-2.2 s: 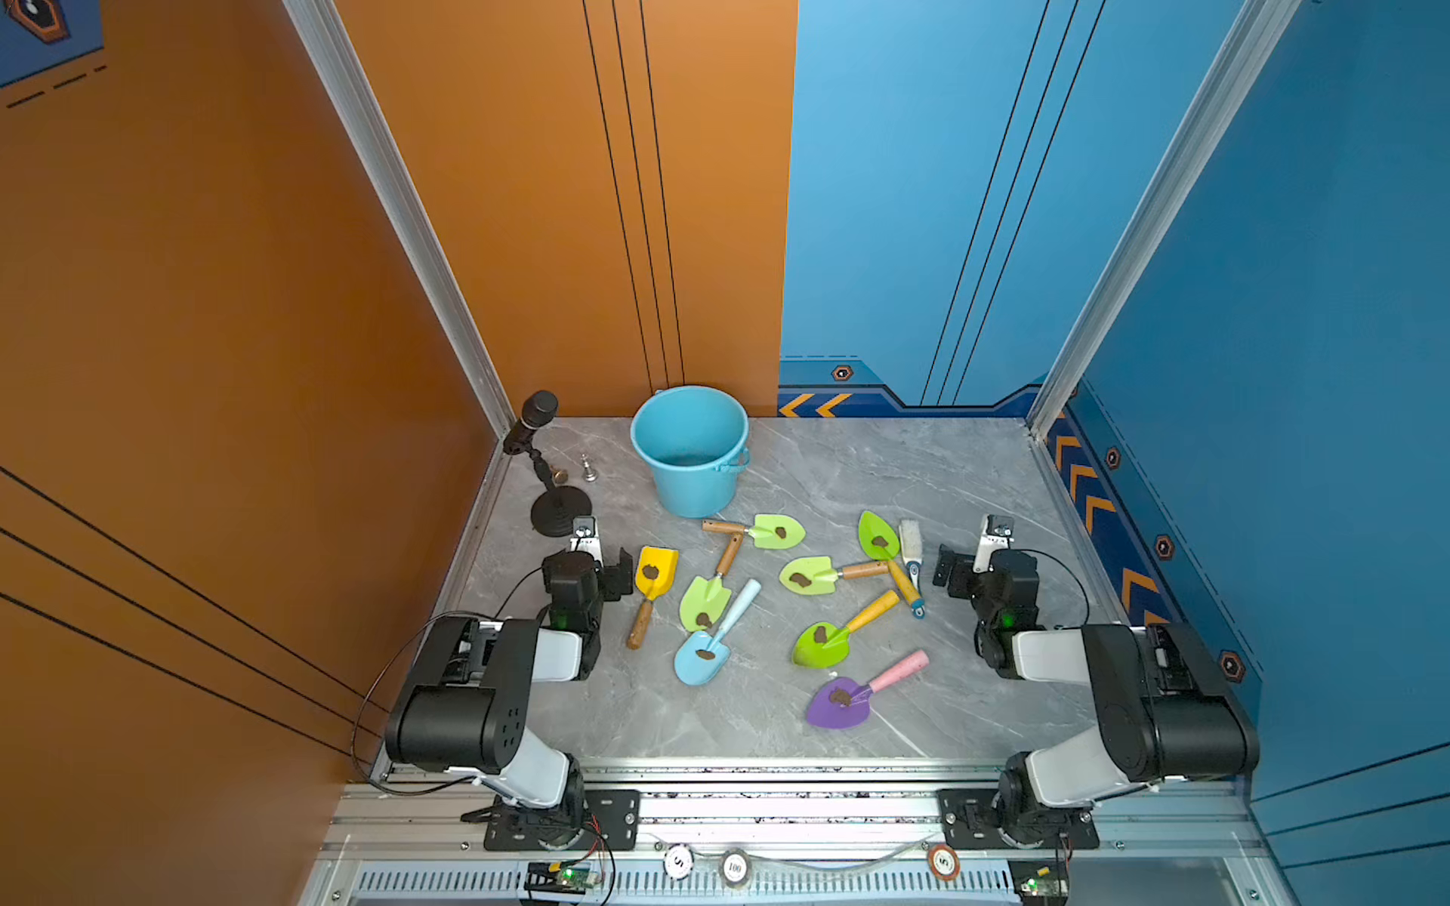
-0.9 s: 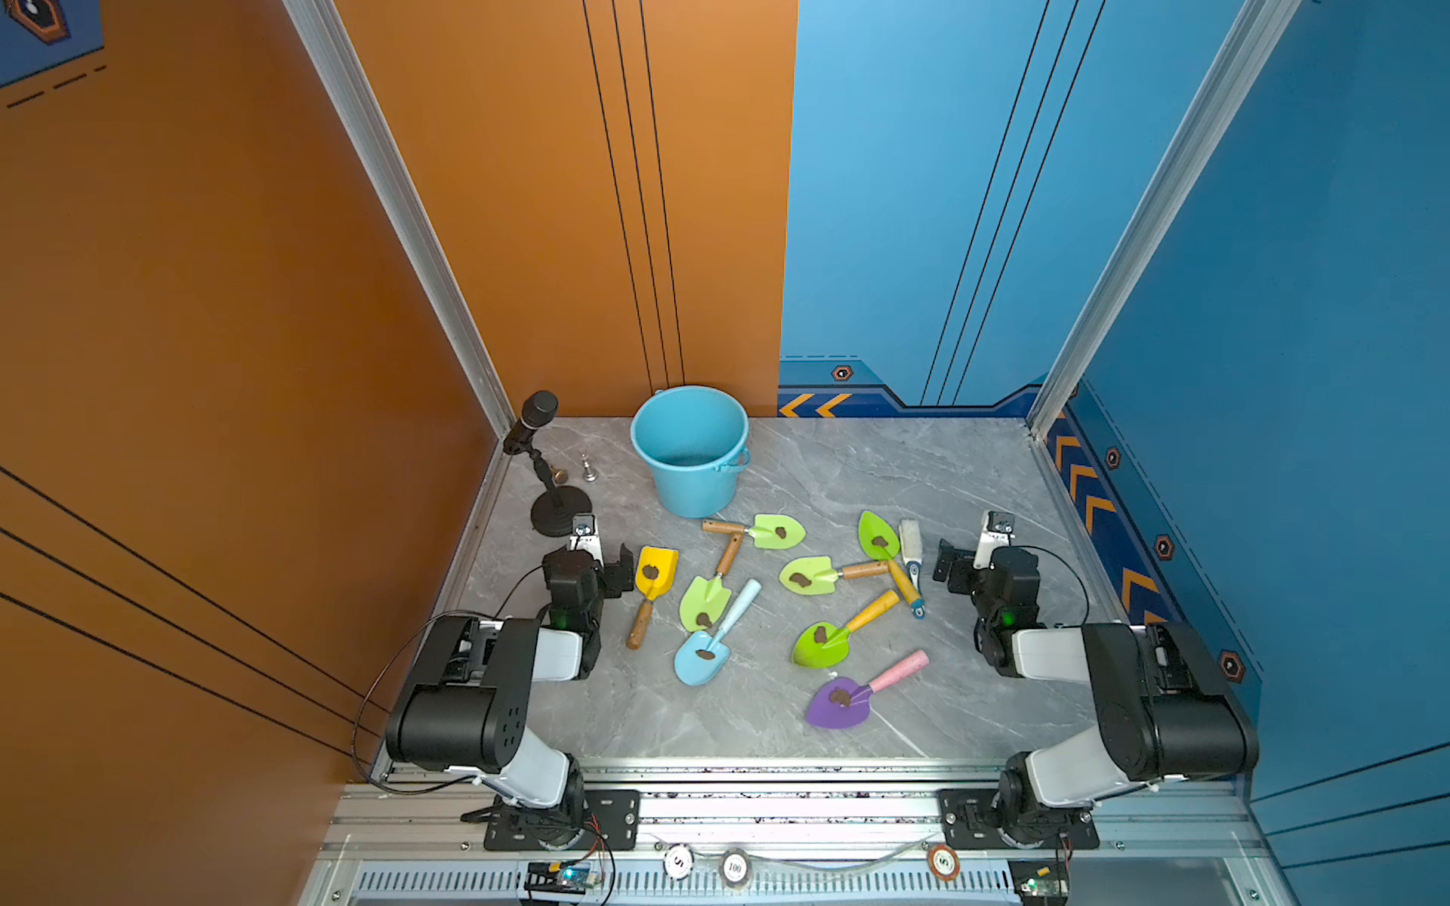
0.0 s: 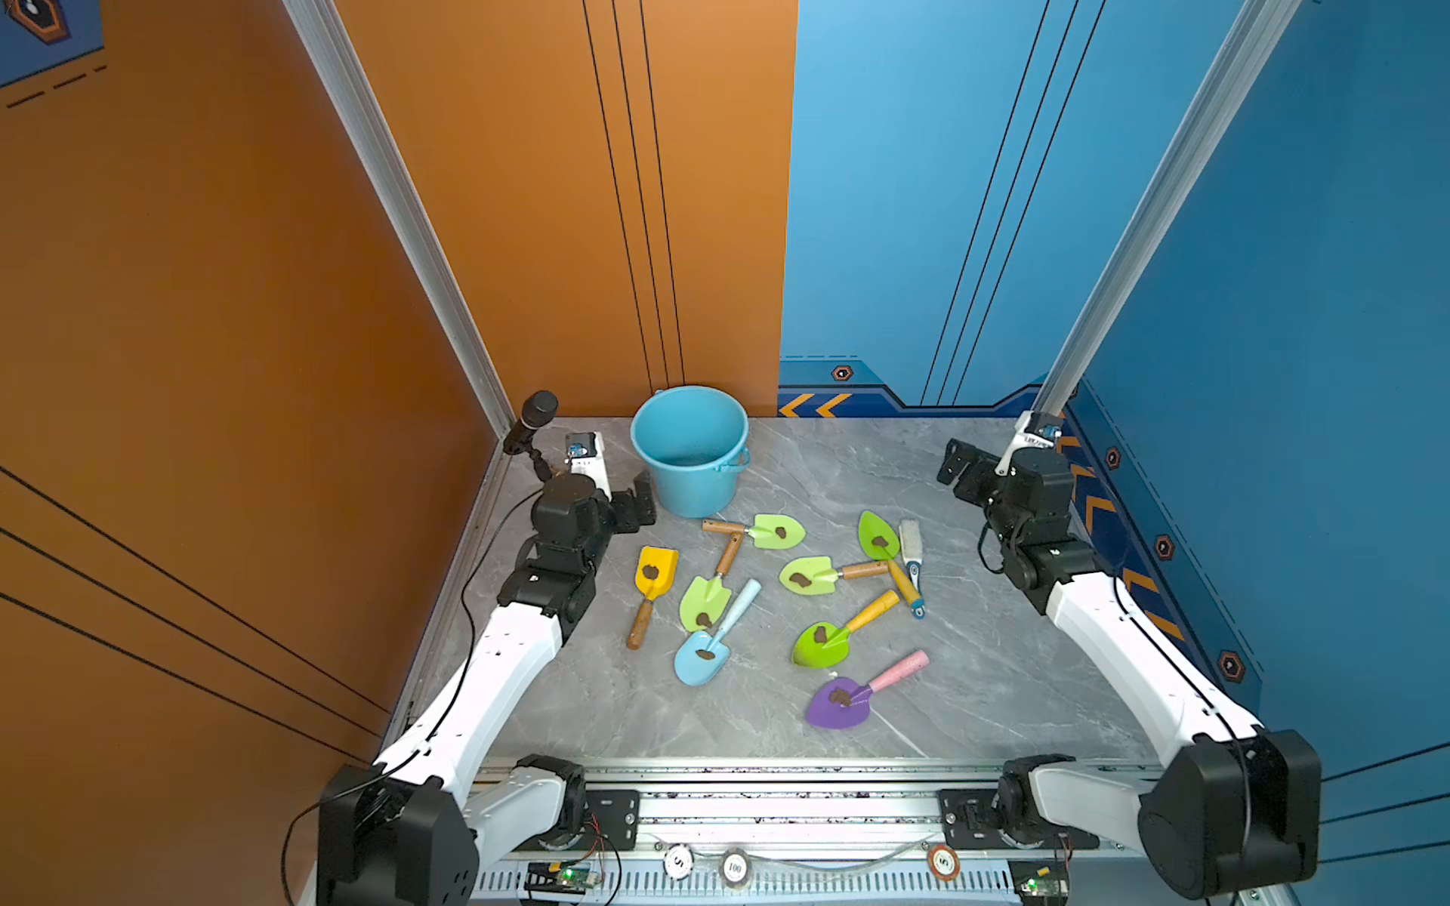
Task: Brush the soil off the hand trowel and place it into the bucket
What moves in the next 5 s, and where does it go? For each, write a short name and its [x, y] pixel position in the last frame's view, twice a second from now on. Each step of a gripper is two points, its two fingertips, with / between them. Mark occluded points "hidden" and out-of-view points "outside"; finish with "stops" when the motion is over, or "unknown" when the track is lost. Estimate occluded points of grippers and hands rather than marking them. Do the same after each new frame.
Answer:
white brush with blue handle: [913, 562] [913, 562] [913, 562] [913, 562] [913, 562] [914, 563] [924, 496] [856, 427] [768, 369] [761, 374] [736, 376]
robot's left gripper: [589, 477]/[649, 474] [689, 485]/[745, 477] [700, 479]/[758, 480] [713, 481]/[771, 496] [719, 488]/[777, 504] [723, 490]/[782, 506] [726, 488]/[783, 503] [766, 464]/[808, 474] [776, 451]/[799, 455] [774, 428]/[778, 428] [745, 428]/[752, 428]
robot's right gripper: [949, 445]/[1004, 466] [814, 465]/[856, 492] [879, 476]/[926, 501] [899, 541]/[937, 546] [902, 545]/[931, 548] [902, 557]/[921, 559] [922, 508]/[939, 510] [794, 396]/[804, 400] [763, 370]/[765, 374] [756, 364]/[755, 368] [799, 363]/[810, 381]

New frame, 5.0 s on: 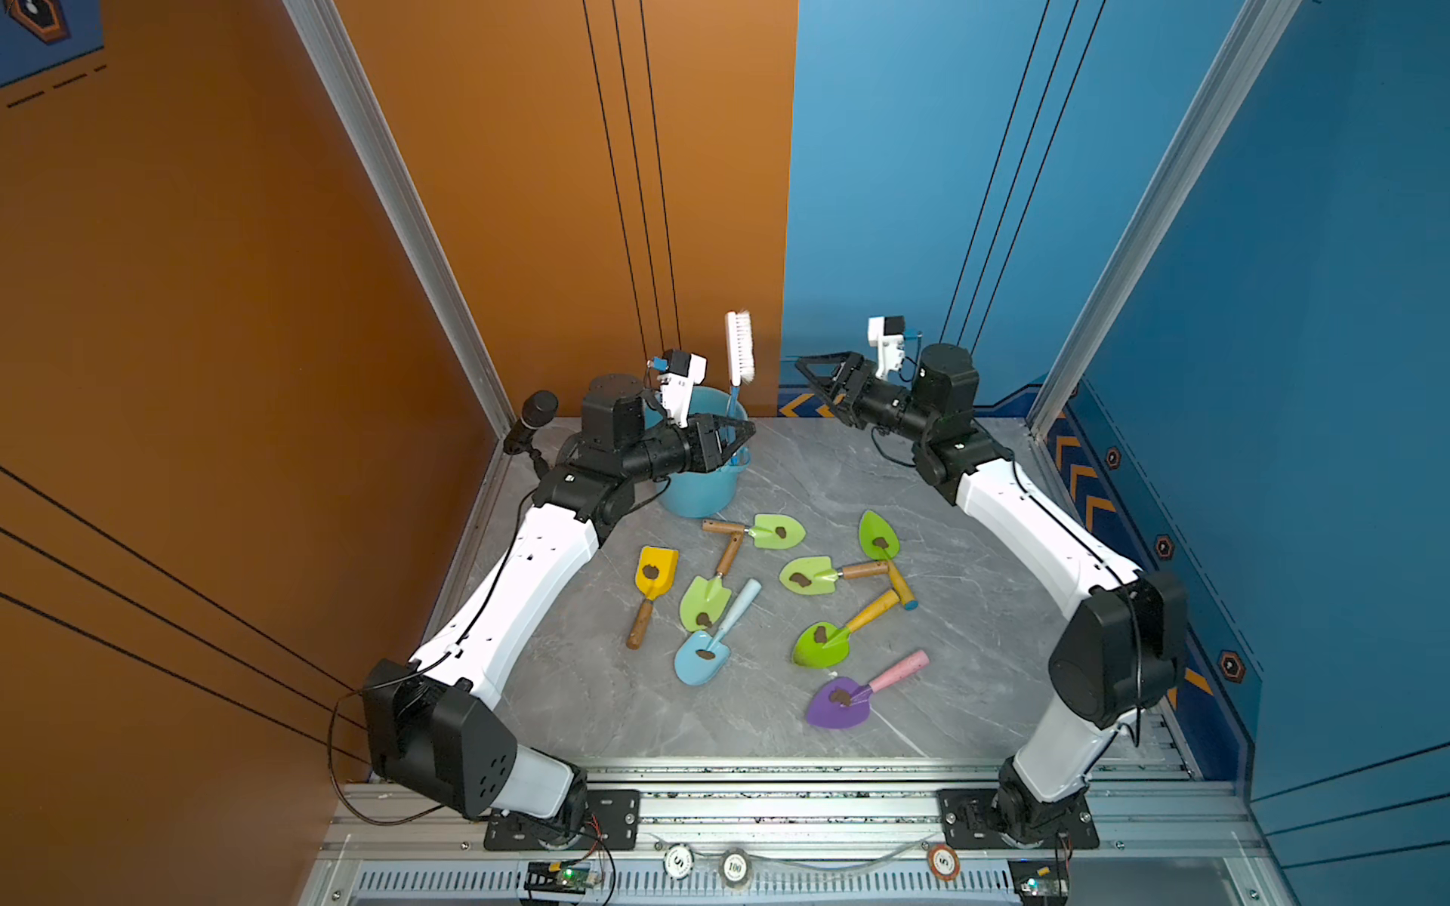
white brush with blue handle: [736, 376] [772, 421] [784, 433] [786, 434] [786, 433] [784, 442] [785, 481] [783, 521] [777, 549] [777, 562] hidden
green pointed trowel with yellow handle: [890, 559] [890, 559] [890, 559] [893, 559] [897, 559] [907, 540] [859, 534] [822, 532] [818, 542] [817, 578] [814, 620]
brown soil clump: [877, 541] [877, 541] [877, 541] [881, 542] [885, 543] [897, 522] hidden hidden [807, 523] hidden hidden
robot's left gripper: [745, 428]/[752, 428] [755, 467]/[765, 471] [767, 480]/[777, 483] [766, 476]/[777, 480] [767, 477]/[778, 480] [765, 482]/[776, 486] [758, 519]/[769, 524] [749, 563]/[759, 567] [754, 586]/[764, 591] [748, 587]/[753, 590] [732, 649]/[737, 654]
robot's right gripper: [799, 363]/[810, 381] [893, 557]/[931, 565] [891, 584]/[916, 585] [895, 583]/[913, 583] [897, 593]/[915, 592] [908, 589]/[921, 588] [852, 539]/[865, 534] [843, 569]/[855, 562] [840, 579]/[851, 572] [835, 602]/[845, 593] [843, 657]/[853, 647]

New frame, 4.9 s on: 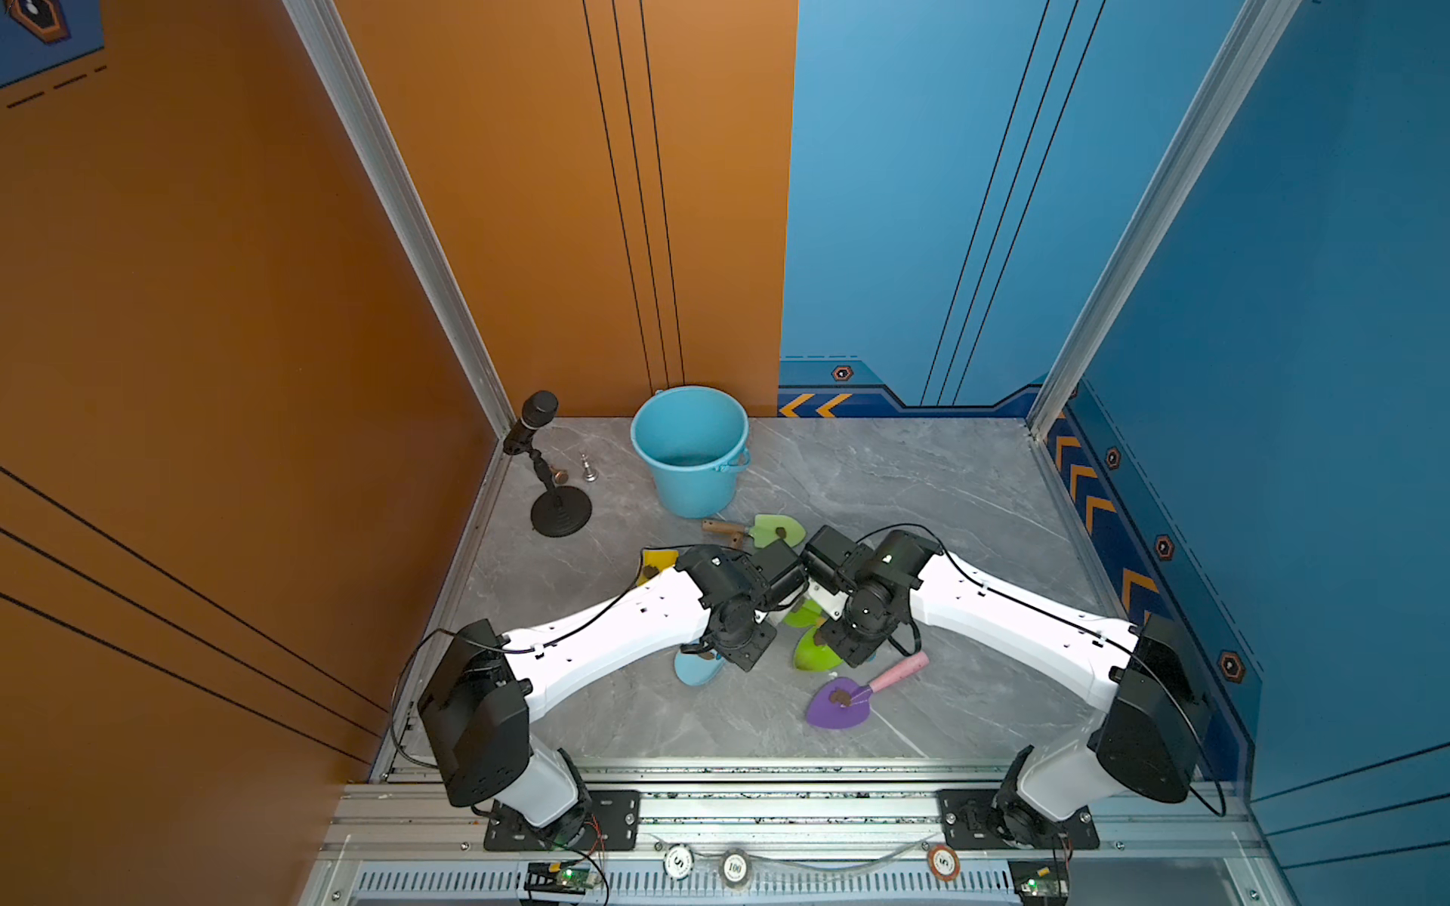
white brush with blue handle: hidden [741, 598] [689, 550] [705, 575] [734, 597] [759, 614] [757, 612] [757, 612] [748, 587] [755, 575] [763, 564]
green pointed trowel with yellow handle: [816, 618] [808, 627] [801, 622] [877, 606] [924, 591] [916, 584] [906, 582] [906, 582] [906, 582] hidden hidden
brown soil clump: hidden [792, 611] [785, 606] [863, 581] hidden hidden hidden hidden hidden hidden hidden
robot's left gripper: [734, 639]/[739, 644] [696, 641]/[702, 644] [667, 593]/[674, 595] [669, 622]/[676, 624] [715, 648]/[722, 652] [723, 658]/[729, 662] [722, 657]/[729, 661] [717, 653]/[724, 657] [715, 634]/[721, 638] [731, 628]/[737, 632] [743, 608]/[748, 611]
robot's right gripper: [845, 649]/[855, 640] [838, 663]/[848, 654] [821, 659]/[831, 651] [876, 655]/[889, 649] [943, 625]/[958, 626] [916, 617]/[929, 617] [897, 614]/[929, 613] [857, 559]/[901, 562] [761, 586]/[796, 576] [746, 534]/[770, 536] [761, 529]/[772, 532]

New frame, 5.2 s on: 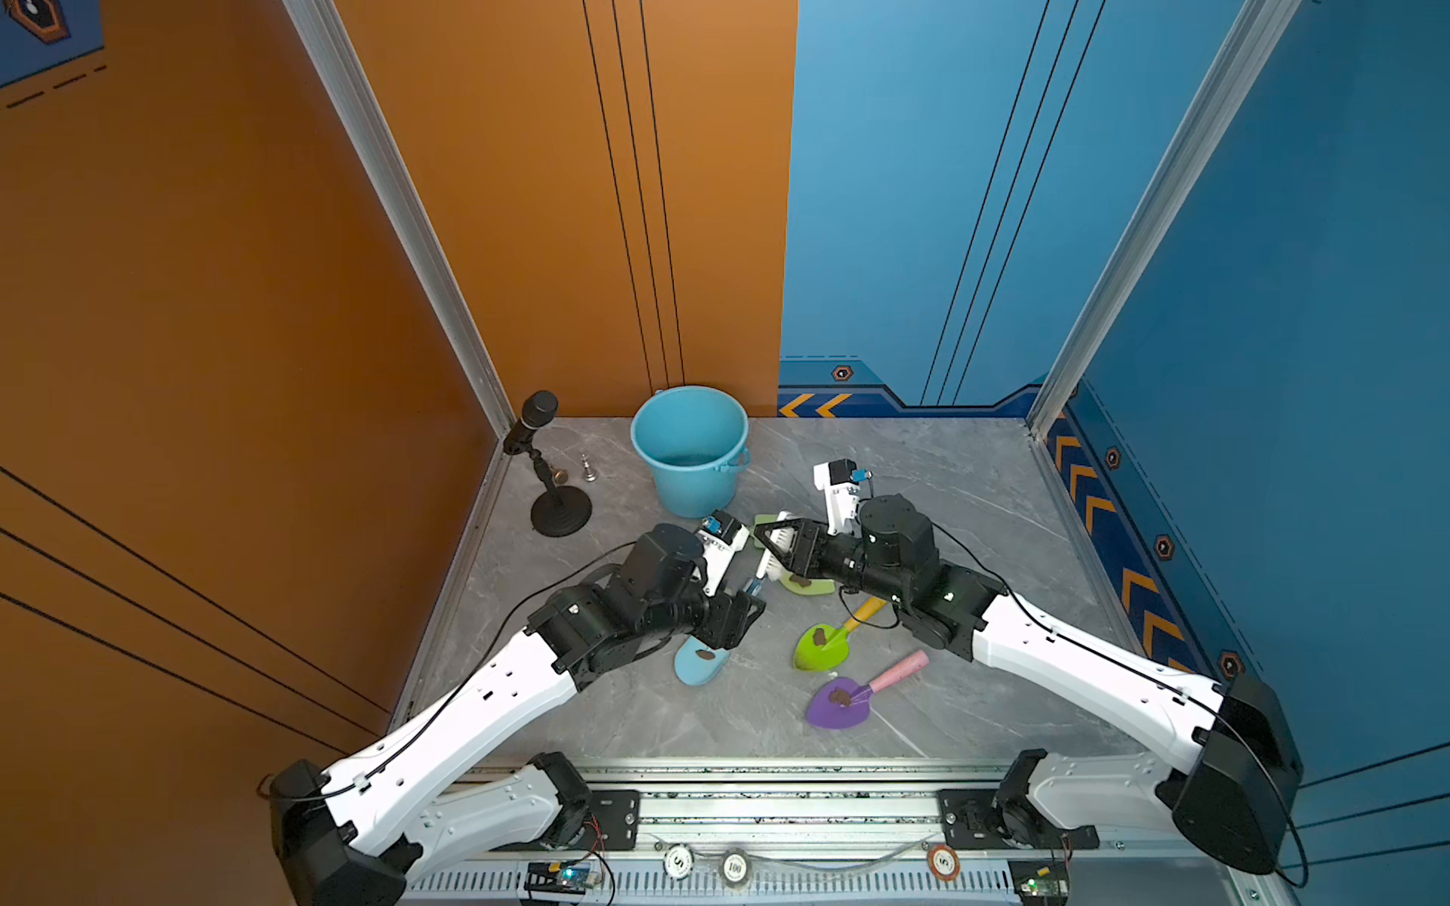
white brush with blue handle: [766, 559] [769, 552] [772, 544] [775, 535] [773, 528] [771, 521] [769, 520] [745, 517] [727, 521] stops
robot's left gripper: [727, 586]/[763, 607] [753, 587]/[776, 612] [763, 586]/[780, 610] [747, 560]/[763, 577] [766, 577]/[770, 583] [767, 577]/[772, 584] [767, 579]/[771, 584] [737, 570]/[745, 574] [716, 576]/[725, 579] stops
robot's right gripper: [759, 529]/[771, 531] [766, 505]/[773, 505] [766, 502]/[771, 501] [759, 500]/[762, 497] [750, 491]/[753, 488] [753, 486]/[755, 484] [759, 482]/[761, 479] [817, 475]/[848, 481] [889, 565]/[929, 564] [910, 607]/[943, 607] [904, 623]/[927, 623]

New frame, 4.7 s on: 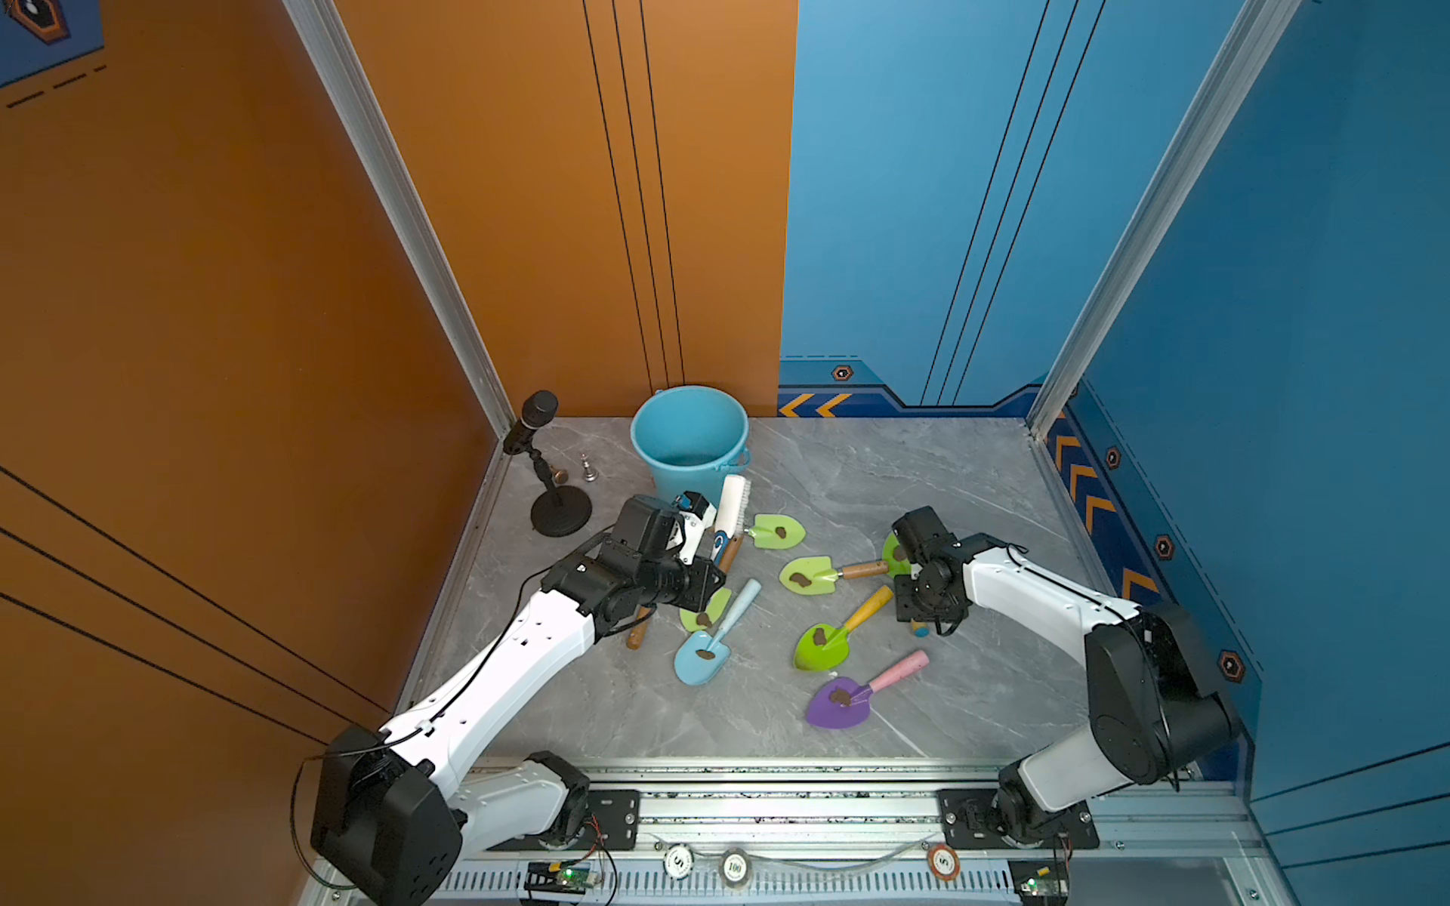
white brush with blue handle: [725, 525] [725, 525] [733, 527] [740, 543] [753, 563] [741, 582] hidden [745, 596] [764, 623] [748, 607] [738, 596]
green pointed trowel with yellow handle: [906, 582] [909, 582] [891, 544] [812, 596] [789, 605] [788, 618] [793, 631] [793, 639] stops
brown soil clump: [899, 553] hidden [879, 510] [797, 568] [769, 580] [766, 591] hidden hidden hidden hidden hidden
robot's left gripper: [714, 577]/[724, 580] [714, 577]/[724, 580] [718, 577]/[728, 580] [720, 591]/[730, 597] [721, 602]/[731, 610] [708, 647]/[719, 655] [726, 665]/[736, 673] [711, 644]/[722, 650] [731, 672]/[741, 679] [725, 657]/[735, 662] [740, 662]/[750, 668]
robot's right gripper: [903, 611]/[933, 612] [909, 624]/[922, 624] [903, 588]/[916, 587] [828, 657]/[840, 650] [815, 656]/[826, 649] [815, 670]/[826, 662] [824, 676]/[835, 667] [830, 689]/[841, 679] stops

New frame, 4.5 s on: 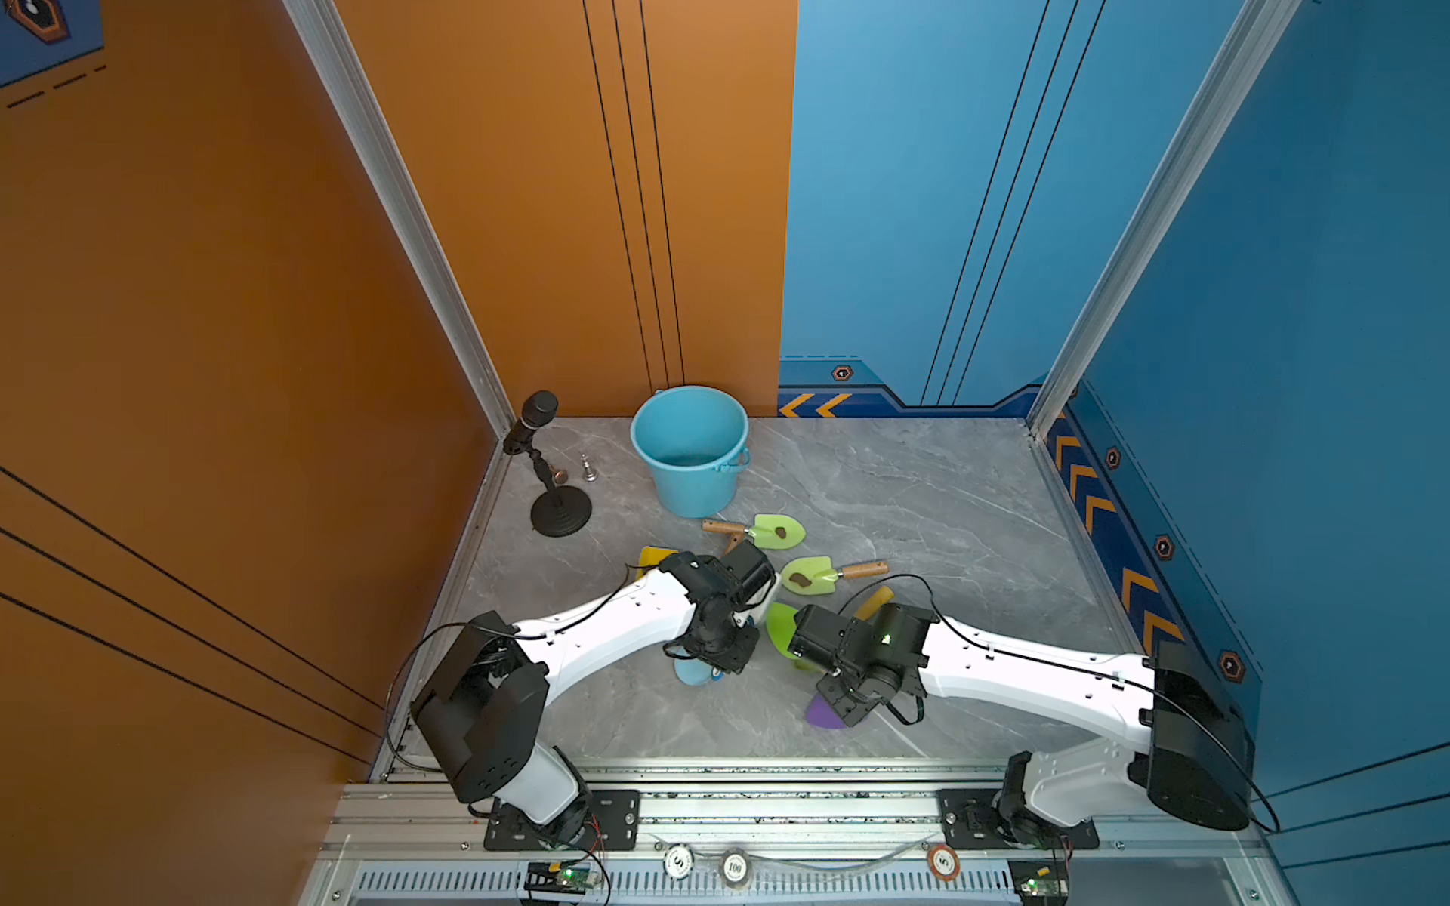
white brush with blue handle: [748, 607] [738, 596] [729, 584] [731, 569] [735, 554] [740, 538] [725, 515] [708, 489] [717, 471] [756, 495] [777, 472]
green pointed trowel with yellow handle: [802, 650] [802, 646] [802, 642] [798, 610] [794, 572] [789, 533] [796, 531] [805, 533] [813, 539] [817, 531] [833, 525]
robot's left gripper: [725, 657]/[735, 662] [740, 662]/[750, 668] [723, 638]/[734, 641] [710, 616]/[720, 620] [760, 602]/[769, 609] [734, 585]/[743, 593] [735, 549]/[744, 555] [732, 568]/[740, 579] [739, 525]/[748, 532] [757, 535]/[765, 544] [786, 537]/[793, 546]
robot's right gripper: [844, 696]/[854, 686] [838, 688]/[849, 679] [843, 689]/[853, 679] [823, 658]/[834, 656] [795, 592]/[797, 600] [807, 572]/[806, 580] [825, 600]/[822, 606] [826, 590]/[823, 595] [826, 604]/[824, 608] [837, 586]/[837, 591] [836, 596]/[834, 600]

